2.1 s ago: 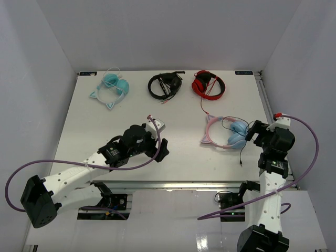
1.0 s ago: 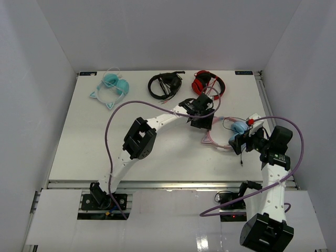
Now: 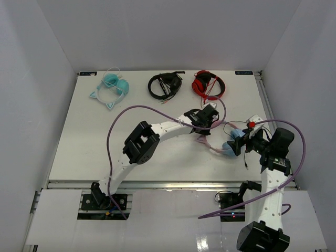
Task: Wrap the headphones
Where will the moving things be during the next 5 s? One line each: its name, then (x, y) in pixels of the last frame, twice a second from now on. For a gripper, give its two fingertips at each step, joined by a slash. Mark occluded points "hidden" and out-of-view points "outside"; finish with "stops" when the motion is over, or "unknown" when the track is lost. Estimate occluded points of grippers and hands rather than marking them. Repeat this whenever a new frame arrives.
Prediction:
pink and blue cat-ear headphones: (222, 139) (180, 128) (169, 116) (166, 104) (166, 99) (173, 94) (171, 80) (165, 78) (183, 114) (191, 133) (191, 131)
robot's left gripper: (203, 132)/(205, 132) (151, 120)/(153, 120) (144, 113)/(146, 114) (139, 95)/(142, 95) (136, 91)/(139, 91) (146, 91)/(149, 91) (141, 78)/(143, 78) (146, 76)/(148, 75) (163, 109)/(165, 110) (172, 122)/(174, 123) (172, 121)/(174, 122)
robot's right gripper: (228, 141)/(242, 130) (224, 141)/(231, 123) (199, 135)/(202, 119) (191, 125)/(194, 110) (194, 121)/(195, 103) (175, 120)/(179, 106) (174, 125)/(174, 125) (189, 110)/(189, 110) (208, 102)/(208, 102) (206, 106)/(207, 105) (195, 124)/(196, 121)

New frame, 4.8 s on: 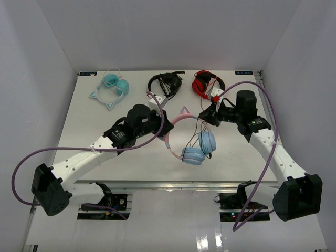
pink and blue cat-ear headphones: (189, 138) (195, 118) (193, 94) (175, 83) (179, 106) (180, 123) (178, 139) (176, 148) (175, 151) (163, 135) (159, 130)
robot's left gripper: (171, 125)/(173, 126) (174, 107)/(176, 108) (168, 86)/(171, 86) (149, 86)/(151, 85) (155, 105)/(158, 104) (169, 134)/(171, 134) (163, 144)/(165, 144) (159, 144)/(161, 144) (156, 148)/(158, 148) (145, 139)/(147, 138) (135, 136)/(146, 130)
robot's right gripper: (198, 116)/(199, 114) (190, 123)/(191, 117) (186, 119)/(186, 118) (181, 125)/(181, 125) (191, 128)/(192, 127) (196, 133)/(196, 132) (191, 143)/(191, 133) (192, 142)/(194, 125) (192, 129)/(201, 116) (199, 127)/(209, 116) (203, 137)/(214, 126)

